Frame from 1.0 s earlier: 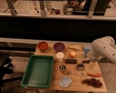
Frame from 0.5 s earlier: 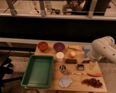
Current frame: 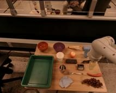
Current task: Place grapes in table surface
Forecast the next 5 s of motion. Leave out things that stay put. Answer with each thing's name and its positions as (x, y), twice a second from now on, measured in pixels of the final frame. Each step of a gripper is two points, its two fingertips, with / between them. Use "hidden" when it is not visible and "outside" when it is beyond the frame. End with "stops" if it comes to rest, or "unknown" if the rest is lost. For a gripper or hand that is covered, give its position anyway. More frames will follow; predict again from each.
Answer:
robot's right gripper: (91, 68)/(87, 55) (91, 68)/(87, 55) (91, 68)/(87, 55) (91, 68)/(87, 55) (91, 68)/(87, 55) (95, 72)/(91, 58) (97, 75)/(92, 61) (98, 79)/(93, 65) (99, 83)/(93, 68) (98, 87)/(92, 72) (98, 89)/(92, 74)

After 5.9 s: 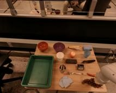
robot's right gripper: (97, 84)/(95, 78) (97, 79)/(97, 78) (98, 78)/(97, 76) (99, 81)/(96, 74) (101, 86)/(94, 71) (100, 86)/(94, 71) (100, 86)/(94, 71) (101, 87)/(93, 73) (103, 89)/(95, 75) (103, 92)/(95, 77) (102, 92)/(93, 77)

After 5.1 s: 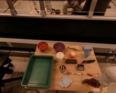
bunch of dark red grapes: (92, 83) (92, 83) (92, 83) (92, 83) (92, 82) (92, 81) (95, 79) (97, 79) (95, 79) (94, 79) (93, 80)
robot's right gripper: (101, 91)/(93, 77) (100, 90)/(92, 76) (100, 90)/(92, 76) (98, 86)/(94, 79) (96, 83)/(95, 82) (97, 80)/(97, 79) (100, 78)/(99, 77) (102, 78)/(101, 77) (99, 77)/(98, 76) (97, 77)/(97, 76) (97, 79)/(96, 78)

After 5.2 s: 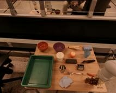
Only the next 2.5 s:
robot's right gripper: (97, 80)/(96, 79) (97, 81)/(96, 81) (96, 81)/(96, 80) (96, 80)/(96, 79) (98, 83)/(93, 76) (100, 86)/(92, 72)

